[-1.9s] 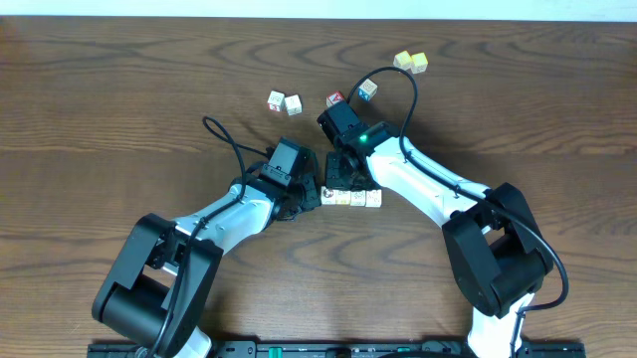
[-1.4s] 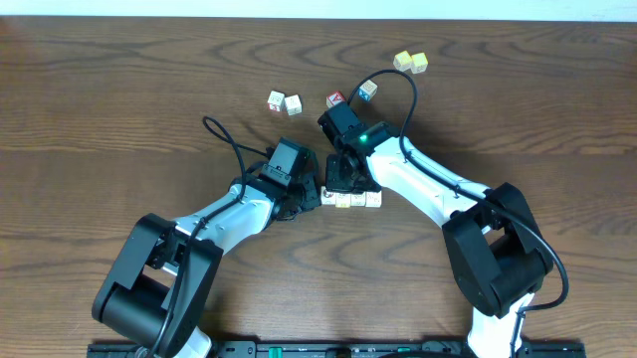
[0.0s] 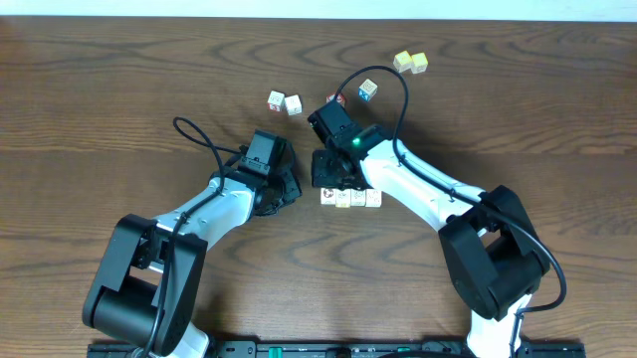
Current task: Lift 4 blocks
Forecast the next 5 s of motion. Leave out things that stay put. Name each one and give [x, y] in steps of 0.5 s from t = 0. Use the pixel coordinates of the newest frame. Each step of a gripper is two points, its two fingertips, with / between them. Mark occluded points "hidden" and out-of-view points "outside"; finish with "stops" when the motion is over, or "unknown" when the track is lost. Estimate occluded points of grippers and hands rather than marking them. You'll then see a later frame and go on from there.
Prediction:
robot's right gripper: [328, 178]/[328, 178] [329, 183]/[329, 183] [332, 182]/[332, 182] [356, 175]/[356, 175] [357, 182]/[357, 182] [358, 184]/[358, 184] [358, 185]/[358, 185] [357, 184]/[357, 184] [386, 174]/[386, 174] [399, 191]/[399, 191] [383, 195]/[383, 195]

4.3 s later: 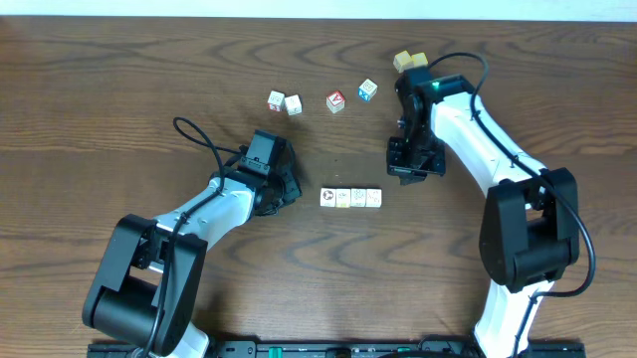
robot's left gripper: [293, 192]/[294, 191] [293, 192]/[294, 191] [293, 192]/[294, 191] [295, 191]/[296, 191] [303, 195]/[304, 195] [316, 197]/[317, 197] stops
robot's right gripper: [402, 183]/[402, 183] [390, 195]/[390, 195] [380, 196]/[380, 196] [402, 188]/[403, 188] [410, 188]/[410, 188] [397, 200]/[397, 200] [386, 203]/[386, 203] [386, 203]/[386, 203] [383, 204]/[383, 204] [384, 200]/[384, 200] [381, 200]/[381, 200]

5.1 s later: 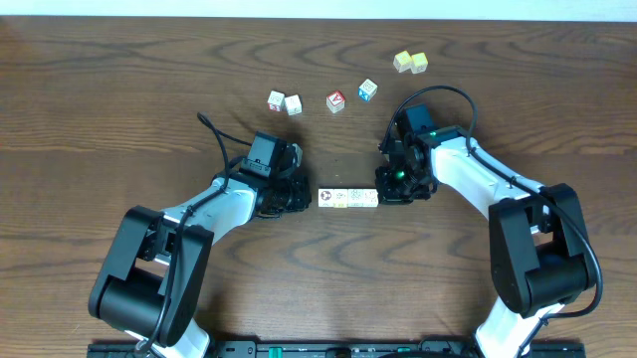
robot's right gripper: [381, 200]/[381, 200] [381, 200]/[381, 200] [381, 200]/[381, 200] [380, 201]/[380, 201] [379, 201]/[379, 201] [378, 195]/[378, 195] [377, 195]/[377, 195] [377, 195]/[377, 195] [377, 195]/[377, 195] [374, 194]/[374, 194] [372, 190]/[372, 190]

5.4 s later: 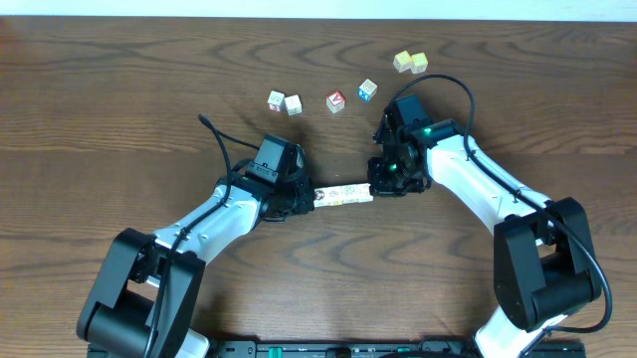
robot's left gripper: [316, 199]/[317, 199] [315, 195]/[316, 195] [316, 196]/[317, 196] [315, 193]/[317, 193] [316, 193]/[317, 193] [316, 189]/[317, 188] stops
robot's right gripper: [372, 191]/[372, 191] [373, 191]/[373, 191] [374, 187]/[374, 187] [375, 188]/[375, 188] [375, 183]/[375, 183] stops

